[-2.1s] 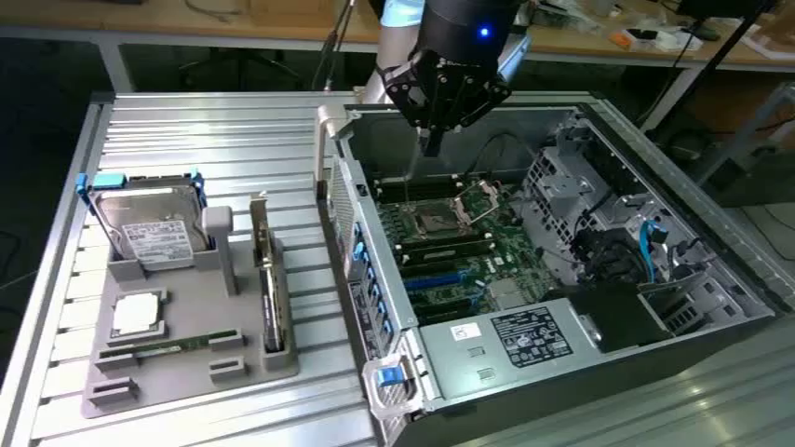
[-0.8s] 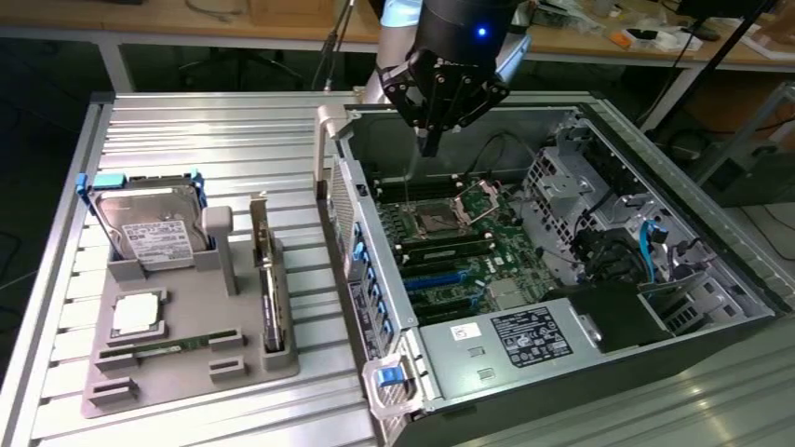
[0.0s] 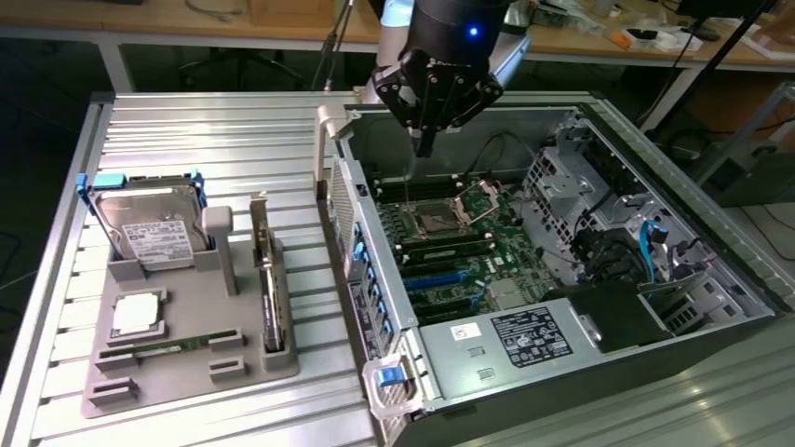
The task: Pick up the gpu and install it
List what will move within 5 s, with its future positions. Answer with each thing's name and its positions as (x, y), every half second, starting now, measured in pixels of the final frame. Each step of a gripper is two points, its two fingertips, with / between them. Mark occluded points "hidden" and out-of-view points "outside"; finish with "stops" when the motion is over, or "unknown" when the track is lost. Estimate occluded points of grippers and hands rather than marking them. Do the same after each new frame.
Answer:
gripper: (419, 150)/(419, 150) (416, 150)/(415, 150) (411, 150)/(411, 150) (407, 150)/(407, 151) (404, 151)/(403, 151) (400, 151)/(399, 151) (397, 151)/(396, 151) (393, 151)/(393, 151) (390, 151)/(389, 151) stops

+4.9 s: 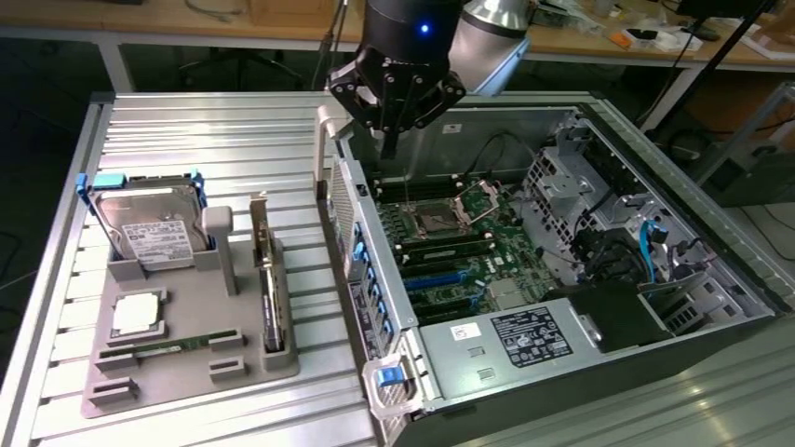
gripper: (385, 152)/(384, 152) (382, 152)/(382, 152) (379, 152)/(379, 152) (375, 152)/(374, 152) (372, 152)/(371, 152) (369, 153)/(368, 153) (365, 153)/(365, 153) (362, 153)/(361, 153) (351, 154)/(351, 154) (347, 154)/(346, 154) (343, 154)/(342, 154)

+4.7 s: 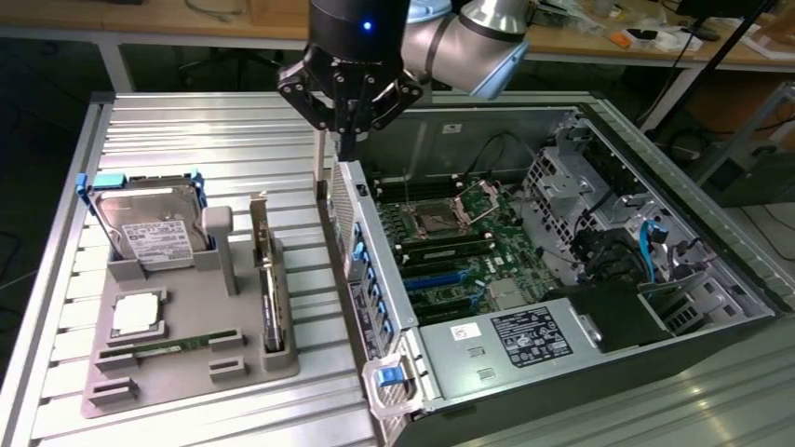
gripper: (345, 154)/(344, 154) (342, 154)/(341, 154) (338, 154)/(337, 154) (334, 155)/(333, 155) (329, 155)/(329, 155) (325, 155)/(324, 155) (319, 156)/(319, 156) (315, 156)/(314, 156) (310, 157)/(310, 157) (305, 157)/(305, 157) (300, 158)/(299, 158)

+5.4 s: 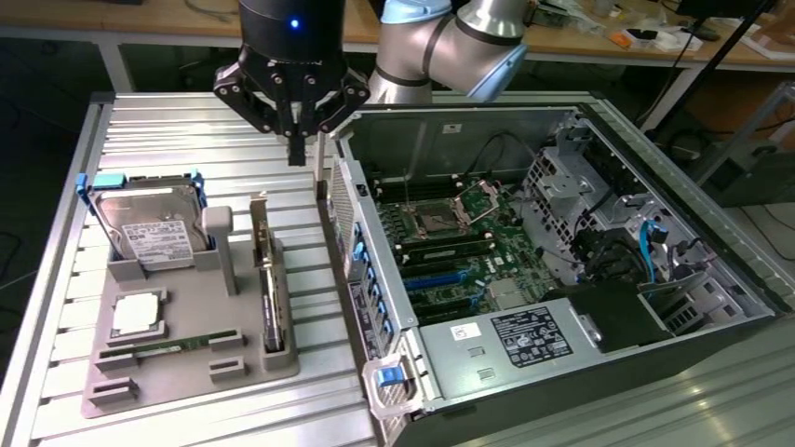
gripper: (296, 158)/(295, 158) (291, 158)/(290, 158) (286, 159)/(285, 159) (281, 159)/(280, 159) (276, 159)/(276, 159) (272, 160)/(272, 160) (271, 160)/(270, 160) (265, 161)/(264, 161) (259, 162)/(258, 162) (250, 164)/(250, 164) (246, 164)/(246, 164)

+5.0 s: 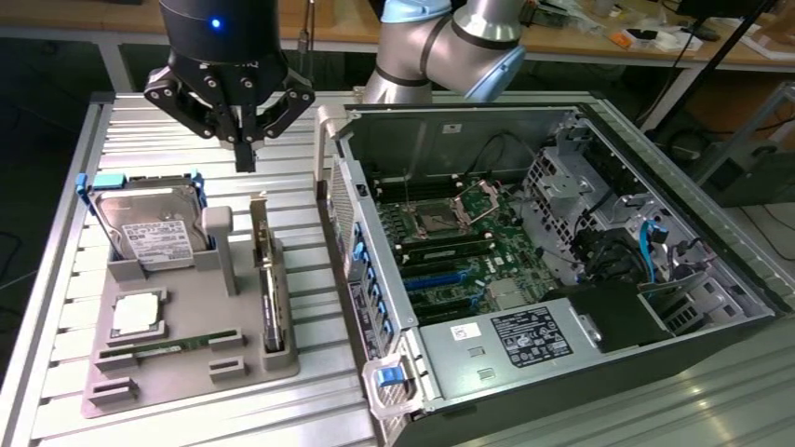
gripper: (246, 164)/(246, 164) (246, 164)/(246, 164) (246, 164)/(246, 164) (250, 164)/(242, 164) (261, 163)/(230, 164) (267, 162)/(224, 163) stops

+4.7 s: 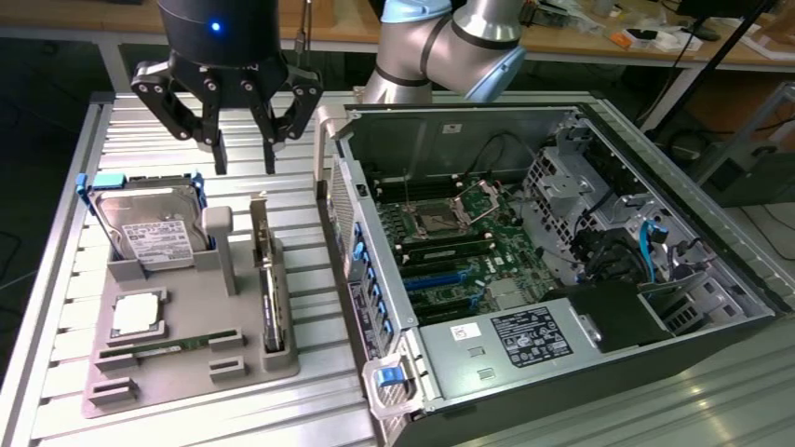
gripper: (268, 166)/(224, 167) (268, 166)/(224, 167) (268, 166)/(224, 167) (268, 169)/(224, 170) (269, 174)/(224, 175) (269, 175)/(225, 177) (269, 178)/(225, 180) (269, 180)/(225, 182) stops

